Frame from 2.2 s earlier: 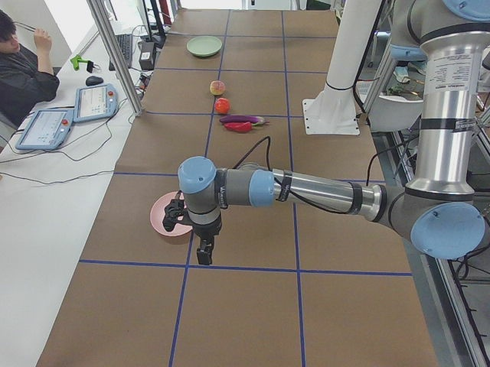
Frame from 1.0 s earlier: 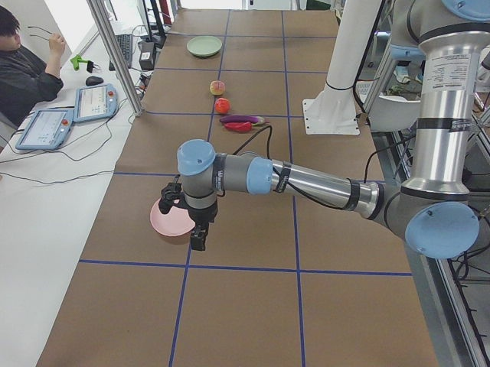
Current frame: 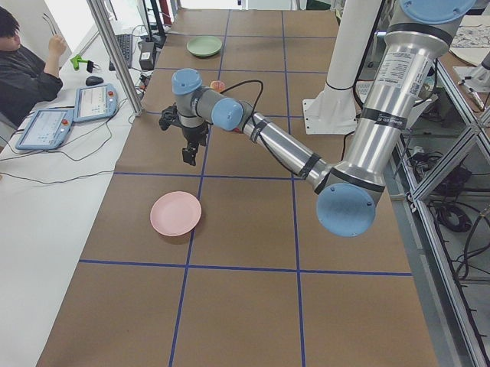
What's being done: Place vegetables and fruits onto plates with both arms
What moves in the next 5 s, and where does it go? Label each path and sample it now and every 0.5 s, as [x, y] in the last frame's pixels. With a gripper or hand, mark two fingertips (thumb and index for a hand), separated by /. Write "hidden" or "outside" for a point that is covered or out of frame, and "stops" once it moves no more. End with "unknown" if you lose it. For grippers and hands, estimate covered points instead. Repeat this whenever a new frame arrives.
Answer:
red chili pepper: [240, 127] [240, 127] [240, 127] [240, 127] [240, 127] [240, 127] [239, 127] [236, 126] [232, 125] [214, 127] [202, 132]
hand on the left: [53, 37]/[57, 34] [52, 37]/[56, 34] [48, 36]/[51, 32] [33, 35]/[35, 31] [20, 35]/[22, 30] [16, 35]/[18, 30] [11, 34]/[13, 28] [6, 26]/[7, 20] [2, 18]/[2, 11] outside outside
hand on the right: outside outside [455, 35]/[463, 40] [453, 38]/[457, 42] [451, 40]/[452, 44] outside outside outside [451, 45]/[459, 49] stops
robot's left gripper: [193, 165]/[203, 147] [213, 136]/[218, 120] [227, 125]/[228, 110] [231, 128]/[231, 115] [233, 129]/[234, 119] [236, 131]/[237, 121] [239, 132]/[239, 124] [241, 131]/[241, 125] [235, 129]/[234, 124] [216, 130]/[215, 125] [199, 136]/[199, 131]
robot's right gripper: [239, 8]/[238, 3] [236, 12]/[234, 7] [236, 15]/[234, 10] [233, 14]/[232, 10] [233, 14]/[231, 10] [233, 14]/[231, 10] [232, 14]/[231, 10] [232, 14]/[230, 10] [227, 14]/[225, 9] [220, 21]/[219, 17] [216, 43]/[215, 37]

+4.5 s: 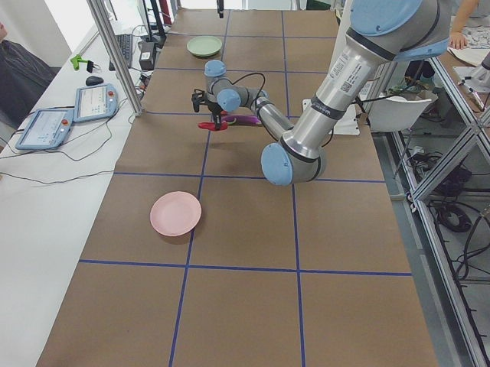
red chili pepper: [214, 126] [202, 132] [191, 138] [179, 144] [173, 148] [167, 153] [162, 157] [161, 171] [161, 188] [162, 204] [169, 211]
yellow-pink peach: hidden hidden hidden [217, 88] [217, 88] [217, 88] [217, 88] [213, 82] [208, 75] [203, 68] [192, 49]
hand on the left: outside outside outside outside outside outside outside outside outside [62, 73]/[59, 68] [72, 80]/[73, 75]
robot's left gripper: [217, 130]/[216, 125] [200, 135]/[200, 130] [184, 147]/[185, 141] [180, 150]/[180, 144] [178, 150]/[178, 144] [175, 152]/[175, 147] [165, 162]/[166, 156] [160, 166]/[162, 160] [159, 177]/[161, 170] [162, 210]/[165, 203] [168, 224]/[171, 217]
robot's right gripper: [221, 20]/[219, 16] [216, 42]/[215, 35] [210, 67]/[210, 59] [210, 81]/[211, 73] [213, 88]/[213, 79] [214, 91]/[214, 81] [216, 93]/[216, 83] [218, 95]/[218, 86] [213, 90]/[213, 82] [205, 76]/[205, 69] [194, 57]/[195, 50]

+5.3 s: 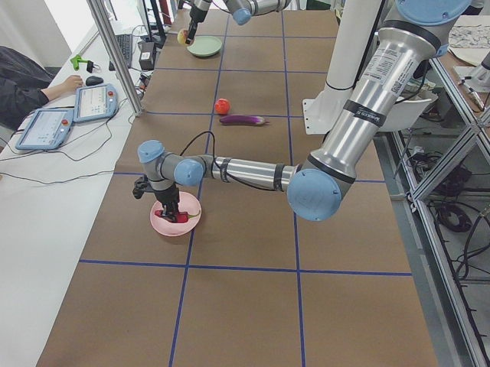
yellow-pink peach: [185, 37] [182, 20] [182, 17] [185, 23] [187, 27] hidden hidden hidden [204, 48] stops
hand on the left: [79, 84]/[83, 80] [84, 84]/[90, 81] [90, 80]/[98, 79] [97, 74]/[106, 75] [102, 69]/[112, 72] [104, 69]/[114, 73] stops
robot's left gripper: [175, 222]/[177, 215] [180, 227]/[184, 216] [166, 218]/[173, 200] [153, 182]/[160, 164] [158, 139]/[162, 122] [180, 114]/[181, 97] [206, 100]/[208, 84] [223, 100]/[224, 86] [238, 103]/[239, 90] [239, 115]/[240, 102] [238, 122]/[240, 110]
robot's right gripper: [186, 44]/[187, 37] [183, 27]/[184, 18] [181, 19]/[182, 9] [180, 26]/[181, 17] [190, 38]/[191, 29] [201, 48]/[201, 41] [204, 52]/[205, 45] [202, 49]/[204, 41] [197, 35]/[199, 28] [195, 22]/[199, 17] [198, 14]/[202, 10]

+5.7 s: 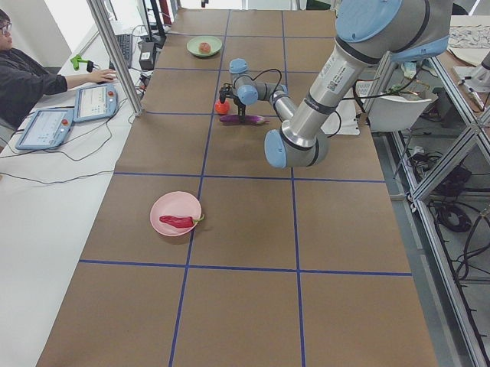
purple eggplant: [243, 119] [230, 114] [217, 108] [199, 117] [181, 127] [165, 137] [156, 147] [152, 165] [153, 174] [155, 181] [156, 188]
hand on the left: [107, 71]/[116, 73] [108, 72]/[117, 74] [109, 73]/[118, 75] [97, 77]/[105, 77] [85, 82]/[92, 80] [75, 86]/[81, 82] stops
robot's left gripper: [242, 123]/[243, 115] [233, 116]/[233, 111] [217, 112]/[218, 107] [198, 116]/[200, 111] [179, 129]/[182, 124] [164, 141]/[168, 135] [154, 150]/[159, 144] [151, 167]/[156, 161] [150, 186]/[155, 180] [153, 191]/[157, 185] [155, 191]/[160, 185]
robot's right gripper: [203, 10]/[206, 6] [206, 18]/[210, 15] [209, 45]/[214, 39] [206, 69]/[211, 62] [208, 88]/[213, 78] [214, 97]/[217, 87] [216, 103]/[220, 93] [217, 105]/[220, 95] [218, 107]/[221, 96] stops

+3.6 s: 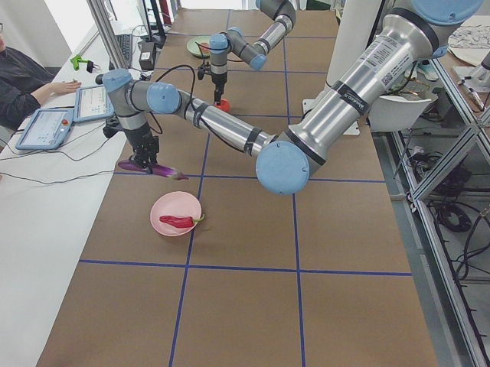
purple eggplant: [152, 169] [153, 176] [155, 183] [157, 188] [159, 189] [161, 190] [165, 193] [171, 198] [178, 203] [180, 205] [182, 206]
round red fruit: [222, 106] [222, 106] [222, 106] [221, 105] [218, 102] [215, 99] [209, 87] [199, 67] [190, 46] [187, 32] [186, 20]
robot's left gripper: [150, 172]/[156, 166] [151, 187]/[155, 181] [153, 191]/[158, 185] [155, 191]/[160, 185] [156, 192]/[161, 186] [157, 195]/[162, 189] [167, 196]/[171, 190] [178, 202]/[182, 196] [180, 207]/[184, 201] [172, 211]/[182, 197] [167, 207]/[179, 193]
robot's right gripper: [217, 106]/[220, 95] [219, 108]/[222, 97] [220, 109]/[223, 99] [221, 110]/[224, 100] [221, 110]/[223, 101] [216, 107]/[219, 100] [208, 92]/[211, 86] [197, 66]/[201, 61] [187, 47]/[192, 43] [185, 30]/[188, 25] [181, 11]/[182, 4]

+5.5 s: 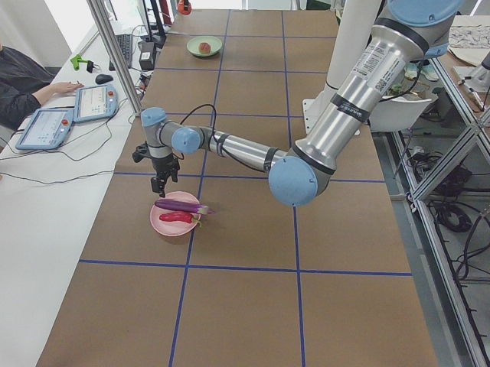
round red fruit: [185, 8] [199, 24] [205, 35] [206, 37] [210, 38] stops
hand on the left: [77, 89]/[84, 85] [79, 88]/[88, 84] [79, 87]/[88, 83] [80, 87]/[89, 83] [76, 82]/[82, 78] [69, 74]/[70, 70] [42, 61]/[44, 57] [15, 47]/[17, 43] [44, 55]/[48, 52] [70, 64]/[75, 61] [74, 65]/[78, 61]
robot's left gripper: [163, 197]/[175, 183] [160, 184]/[172, 171] [158, 177]/[170, 164] [158, 155]/[170, 143] [159, 137]/[170, 124] [175, 142]/[185, 126] [193, 159]/[202, 140] [191, 194]/[202, 172] [194, 250]/[205, 223] [200, 278]/[211, 251] [190, 277]/[203, 250]
robot's right gripper: [186, 12]/[185, 5] [200, 28]/[200, 21] [206, 40]/[205, 33] [207, 41]/[206, 34] [206, 38]/[205, 30] [204, 25]/[204, 18] [216, 10]/[217, 3] [230, 6]/[231, 1] [236, 7]/[238, 2] [241, 6]/[242, 1] [245, 6]/[246, 0]

